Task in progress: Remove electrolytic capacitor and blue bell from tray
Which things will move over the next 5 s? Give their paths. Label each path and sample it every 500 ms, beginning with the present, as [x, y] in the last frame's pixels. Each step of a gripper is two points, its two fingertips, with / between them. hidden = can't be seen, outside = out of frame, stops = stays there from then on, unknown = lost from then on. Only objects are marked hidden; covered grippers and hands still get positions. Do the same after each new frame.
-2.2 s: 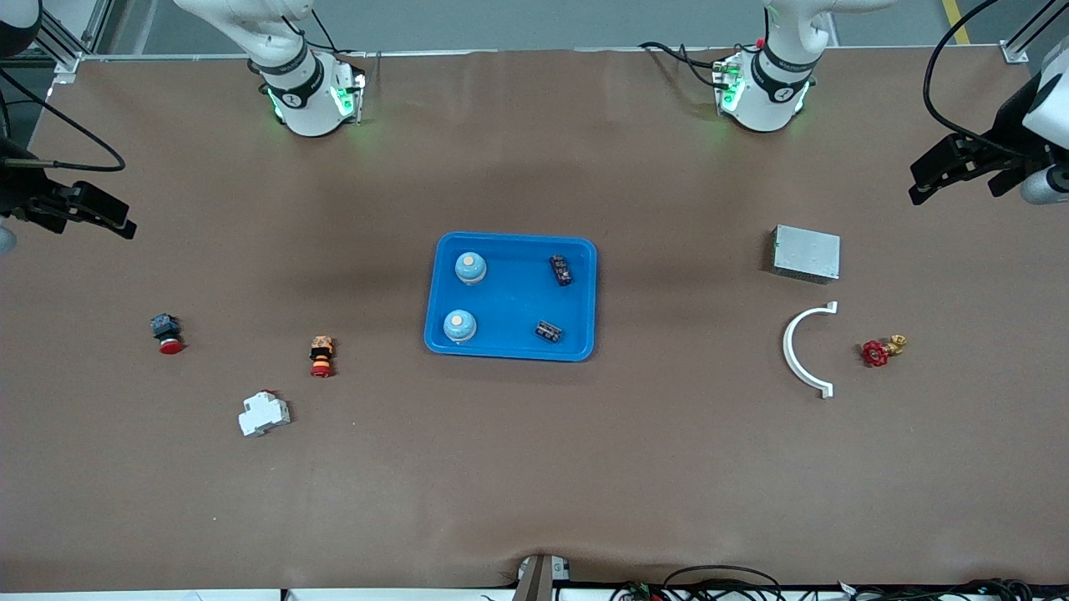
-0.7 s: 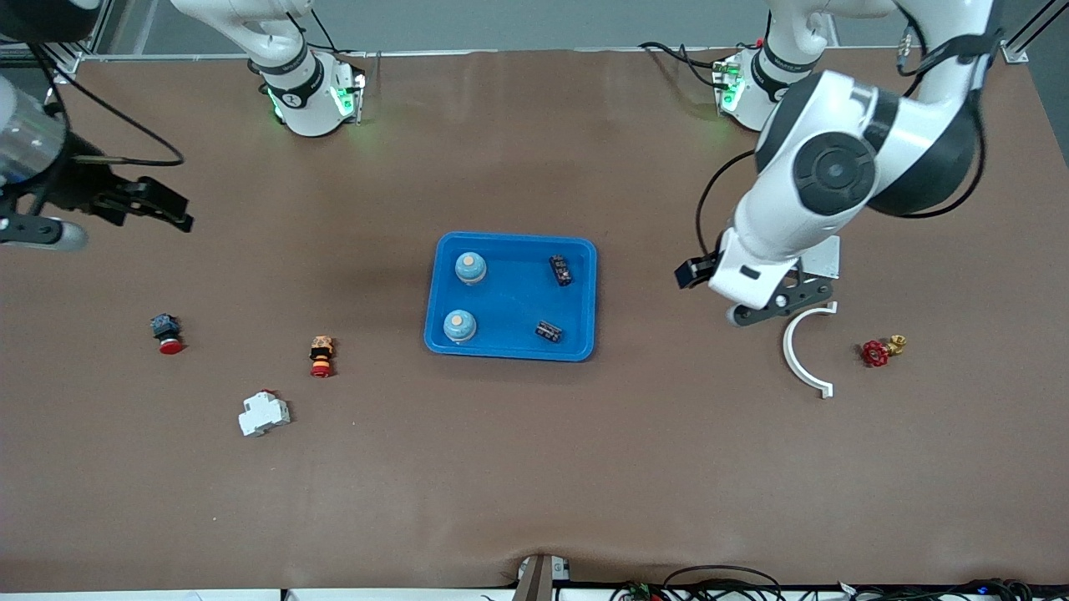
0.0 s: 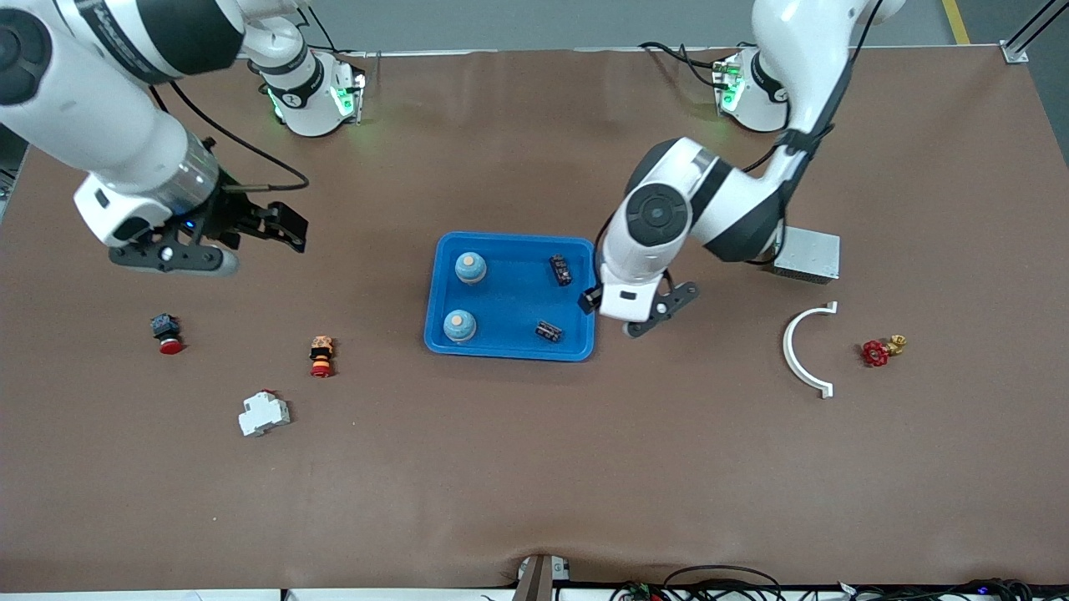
dark brown electrolytic capacitor: [561, 269] hidden hidden hidden hidden hidden hidden hidden hidden [770, 322] [770, 322]
robot's left gripper: [592, 306]/[630, 279] [554, 296]/[583, 271] [554, 282]/[572, 267] [551, 285]/[563, 275] [617, 319]/[629, 307] [720, 331]/[729, 317] [759, 343]/[768, 330] [758, 362]/[775, 337] [697, 367]/[721, 329] [620, 360]/[641, 322] [561, 362]/[578, 323]
robot's right gripper: [243, 245]/[304, 247] [318, 268]/[376, 264] [352, 289]/[408, 283] [366, 297]/[420, 291] [379, 298]/[431, 293] [407, 289]/[456, 290] [422, 276]/[468, 280] [439, 273]/[483, 278] [447, 270]/[489, 275] stops

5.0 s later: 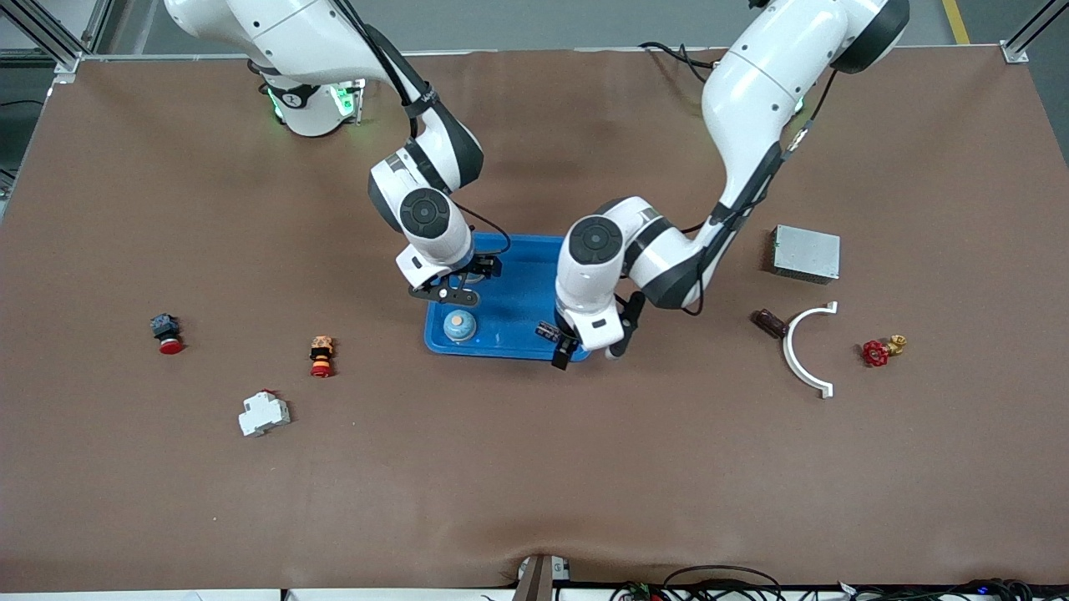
blue bell: [471, 267] [471, 267] [471, 267] [471, 267] [471, 267] [418, 268] [276, 294] [190, 325] [193, 349] [209, 360] [222, 355]
short black electrolytic capacitor: [548, 332] [548, 332] [548, 332] [548, 332] hidden hidden hidden hidden hidden [818, 354] [818, 354]
robot's left gripper: [564, 363]/[581, 324] [541, 343]/[558, 309] [544, 338]/[559, 308] [558, 330]/[564, 316] [628, 338]/[633, 322] [732, 340]/[740, 325] [815, 347]/[825, 333] [844, 348]/[856, 337] [841, 343]/[855, 334] [822, 350]/[843, 338] [826, 358]/[867, 339]
robot's right gripper: [446, 267]/[487, 273] [448, 264]/[489, 270] [450, 266]/[491, 271] [458, 268]/[487, 271] [459, 268]/[487, 271] [415, 260]/[447, 258] [247, 298]/[281, 285] [155, 335]/[188, 317] [183, 357]/[211, 340] [199, 367]/[226, 350] [205, 366]/[231, 349]

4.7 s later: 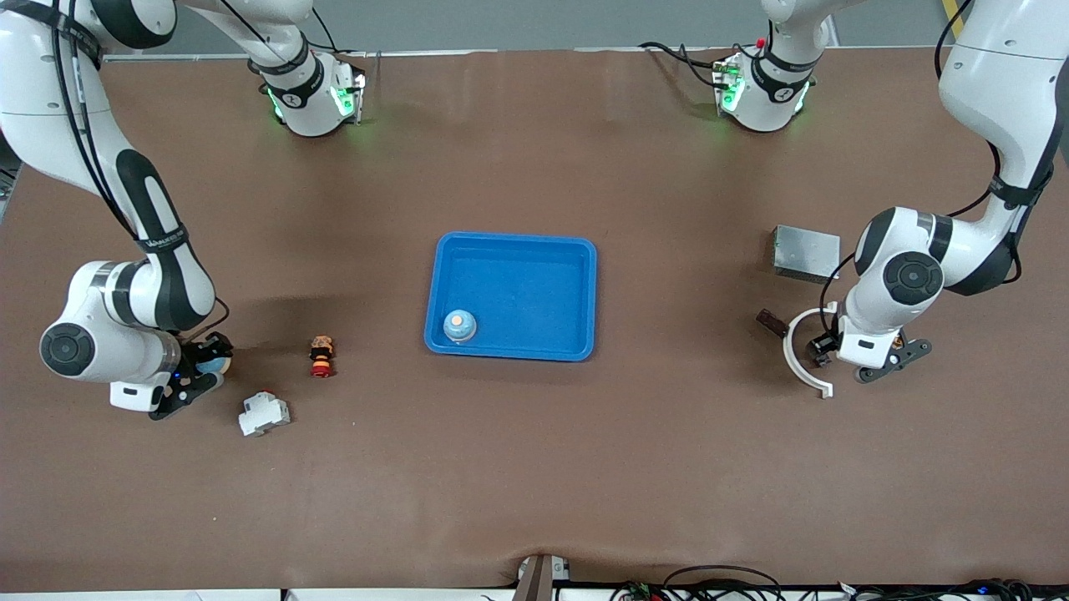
blue bell: [212, 362] [227, 351] [237, 334] [240, 327] [250, 329] stops
robot's left gripper: [819, 352]/[850, 336] [831, 362]/[873, 342] [834, 374]/[880, 353] [834, 384]/[887, 363] [861, 366]/[925, 350] [881, 336]/[948, 321] [907, 275]/[979, 261] [922, 231]/[996, 220] [910, 231]/[982, 221] [908, 231]/[981, 225] [903, 261]/[975, 258]
robot's right gripper: [200, 370]/[226, 353] [215, 358]/[240, 342] [224, 340]/[251, 328] [226, 332]/[255, 322] [237, 334]/[265, 324] [241, 334]/[269, 324] [243, 333]/[270, 323] [237, 335]/[272, 323] [210, 313]/[256, 302] [295, 295]/[344, 297] [401, 307]/[449, 312]

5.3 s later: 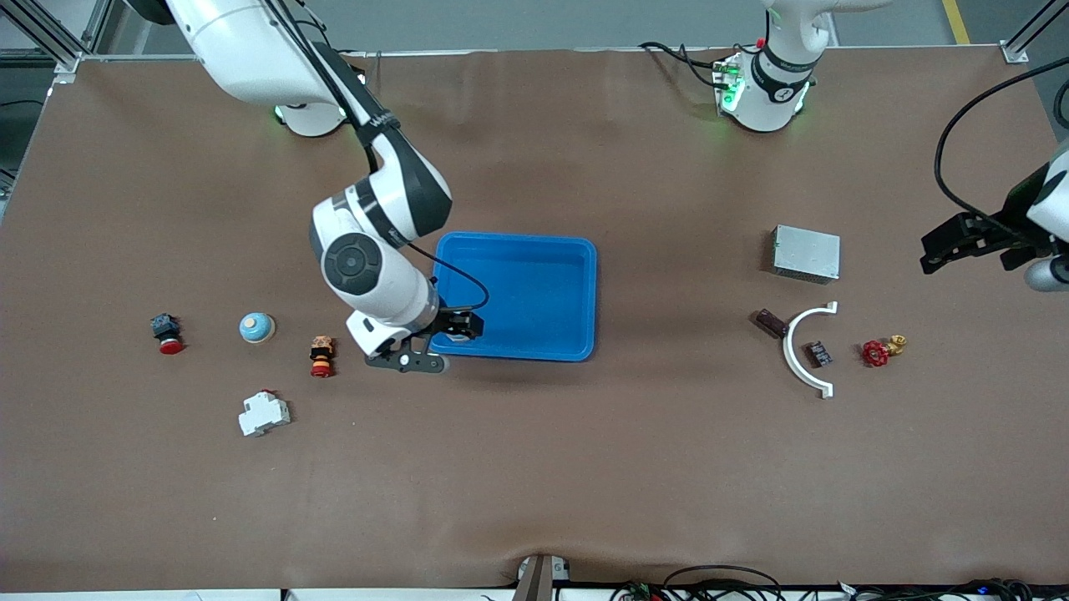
blue bell: [459, 326] hidden [459, 326] [459, 326] [459, 326] [459, 326] [457, 326] [421, 336] [290, 365] [222, 384] [183, 398]
robot's left gripper: [927, 268]/[1000, 264] [929, 203]/[1009, 200] [928, 191]/[1008, 189] [925, 185]/[1005, 183] [878, 177]/[958, 181] [882, 176]/[960, 180] [873, 171]/[949, 176] [855, 177]/[926, 185] [856, 182]/[928, 190] [866, 201]/[936, 207] [859, 203]/[930, 211]
robot's right gripper: [425, 329]/[472, 333] [432, 334]/[478, 335] [432, 324]/[476, 323] [441, 322]/[484, 320] [441, 323]/[484, 321] [443, 325]/[484, 323] [449, 327]/[479, 325] [408, 332]/[441, 325] [267, 372]/[302, 353] [168, 402]/[196, 378] [170, 414]/[195, 389]

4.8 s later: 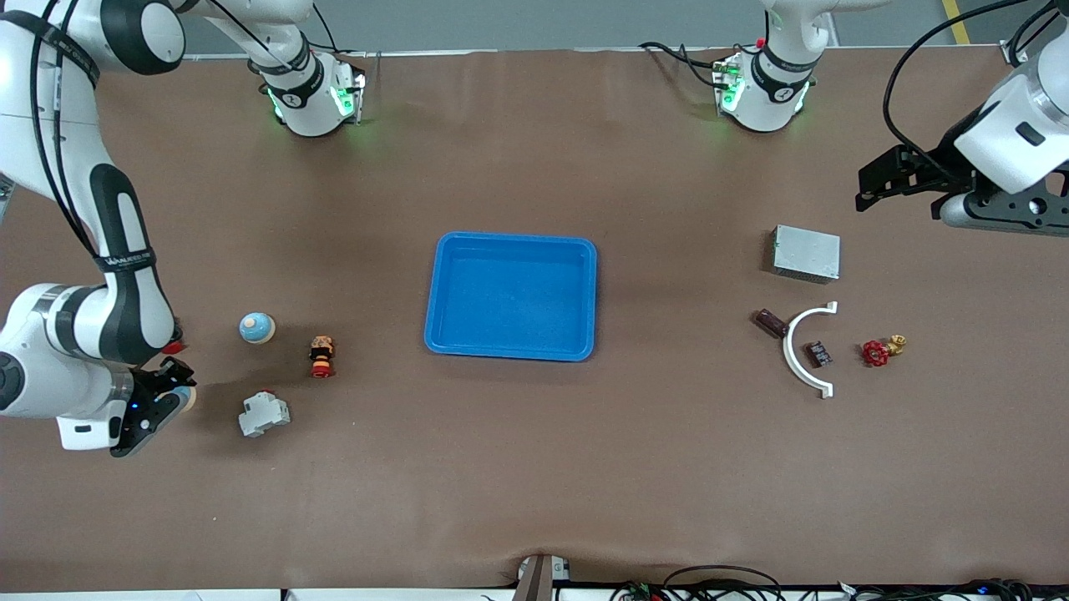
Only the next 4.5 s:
blue bell: [177, 396] [195, 402] stops
robot's left gripper: [860, 206]/[930, 212] [912, 209]/[984, 213] [905, 213]/[975, 217] [930, 224]/[1006, 224] [951, 193]/[1034, 192] [935, 176]/[1017, 177] [910, 153]/[990, 157] [911, 165]/[989, 169] stops
robot's right gripper: [164, 409]/[190, 384] [182, 414]/[206, 390] [183, 416]/[207, 392] [179, 416]/[212, 382] [191, 371]/[231, 346] [187, 298]/[237, 283] [159, 215]/[214, 208] [126, 158]/[185, 154] [70, 154]/[136, 157] [66, 221]/[131, 225]

